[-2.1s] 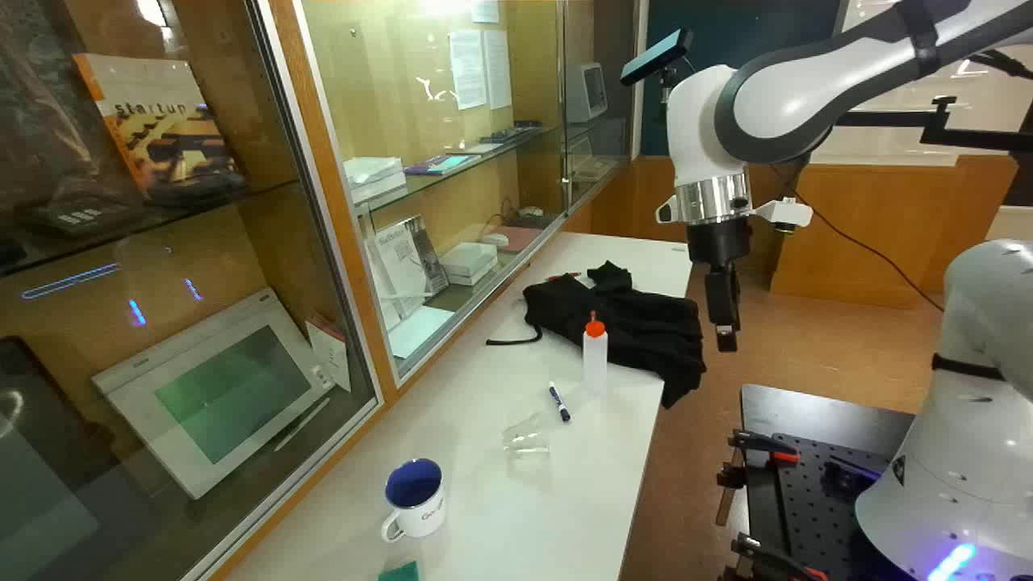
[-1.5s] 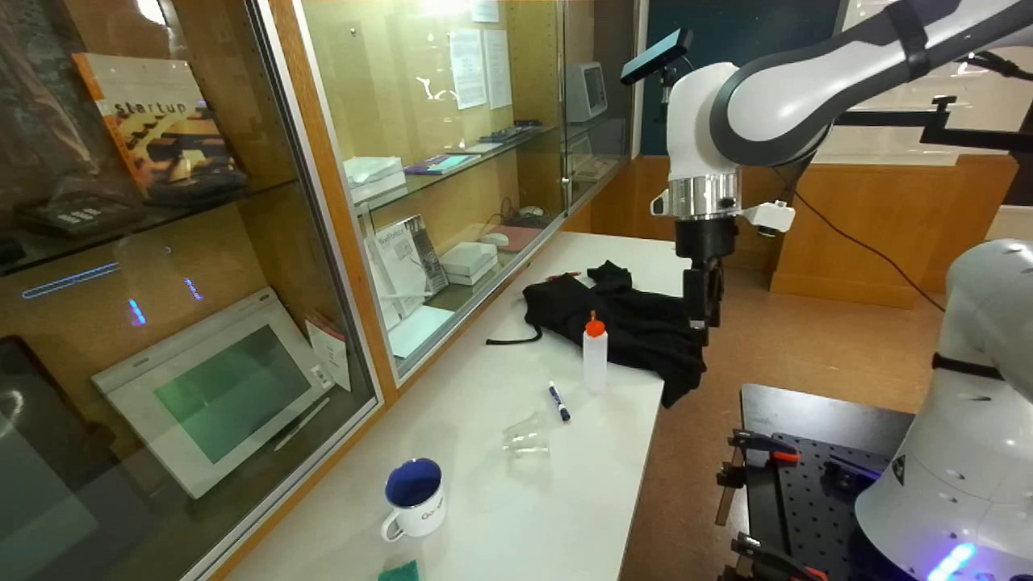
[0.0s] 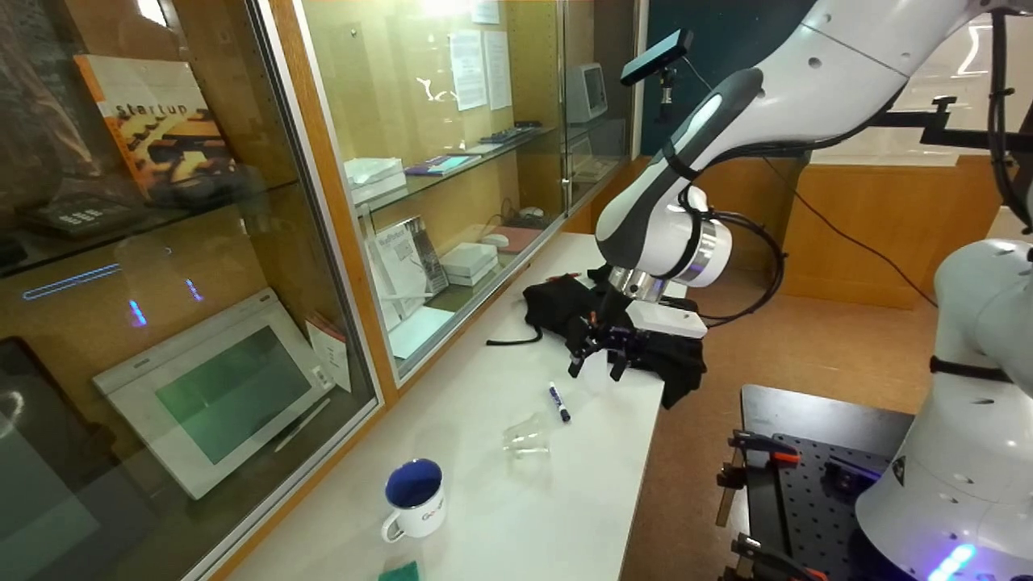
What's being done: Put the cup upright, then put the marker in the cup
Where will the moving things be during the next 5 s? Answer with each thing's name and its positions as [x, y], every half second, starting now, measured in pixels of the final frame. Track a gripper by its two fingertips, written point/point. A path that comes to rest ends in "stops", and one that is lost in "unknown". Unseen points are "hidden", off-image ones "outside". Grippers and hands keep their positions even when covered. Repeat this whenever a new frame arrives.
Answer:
clear plastic cup: [526, 437] [526, 437] [526, 437] [526, 437] [526, 437] [535, 433] [549, 429] [557, 430] [556, 420] [539, 411] [517, 424]
gripper: [613, 377]/[575, 374] [594, 399]/[556, 389] [577, 425]/[540, 416] [550, 435]/[515, 424] [532, 441]/[515, 435] [519, 436]/[518, 436] [533, 432]/[532, 433] [541, 440]/[541, 441] [546, 434]/[545, 435] [538, 410]/[538, 411] [508, 437]/[508, 438]

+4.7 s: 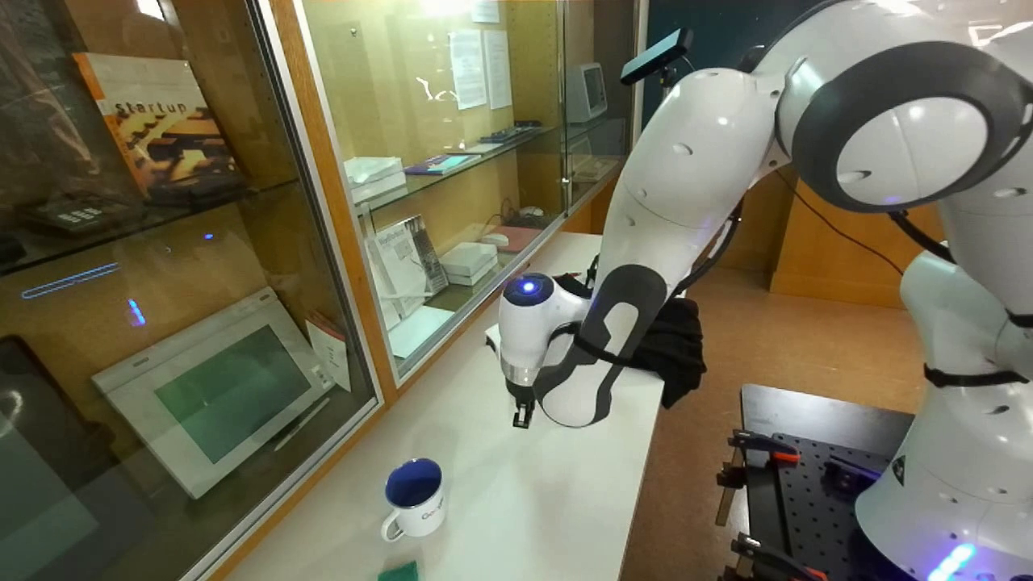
clear plastic cup: [529, 410] [512, 430] [511, 435] stops
gripper: [526, 416]/[525, 418] [507, 445]/[507, 446] [510, 452]/[510, 460] [508, 415]/[503, 447] [536, 368]/[520, 405] [585, 352]/[558, 376] [599, 376]/[563, 390] [597, 383]/[560, 396] [584, 397]/[545, 406] [577, 406]/[539, 411] [576, 409]/[538, 414]

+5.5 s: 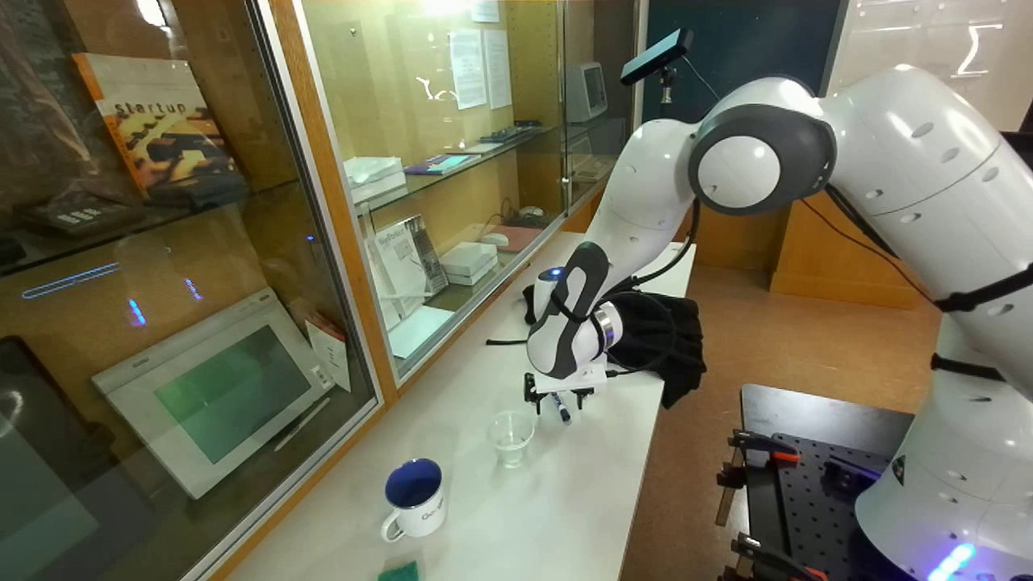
blue and white marker: [558, 402] [557, 403] [551, 402] [552, 373] [544, 363] [534, 376] [535, 388] [531, 394] [512, 396] [504, 403] [505, 413]
gripper: [578, 405]/[540, 410] [566, 411]/[547, 414] [557, 411]/[550, 412] [556, 378]/[548, 380] [554, 361]/[546, 364] [544, 387]/[535, 388] [545, 395]/[535, 395] [538, 398]/[528, 397] [515, 395]/[505, 392] [505, 402]/[496, 399] [503, 412]/[495, 409]

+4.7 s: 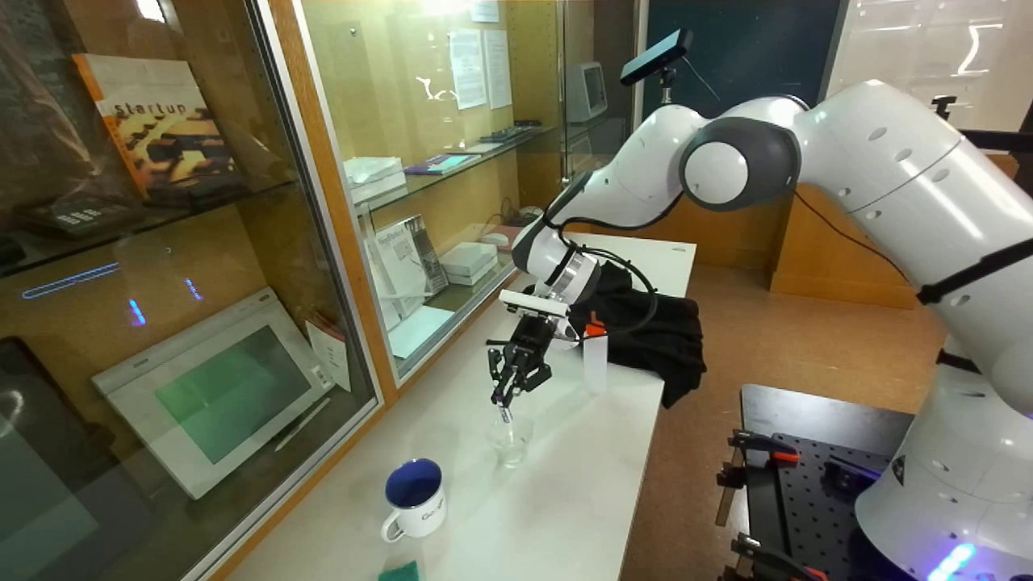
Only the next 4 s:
blue and white marker: [504, 408] [507, 416] [510, 424] [512, 428] [509, 428] [506, 433] [505, 441] stops
gripper: [504, 407]/[495, 404] [504, 417]/[496, 414] [510, 425]/[502, 422] [511, 427]/[503, 424] [509, 427]/[500, 424] [506, 432]/[498, 429] [507, 435]/[493, 430] [520, 434]/[483, 420] [527, 411]/[484, 398]

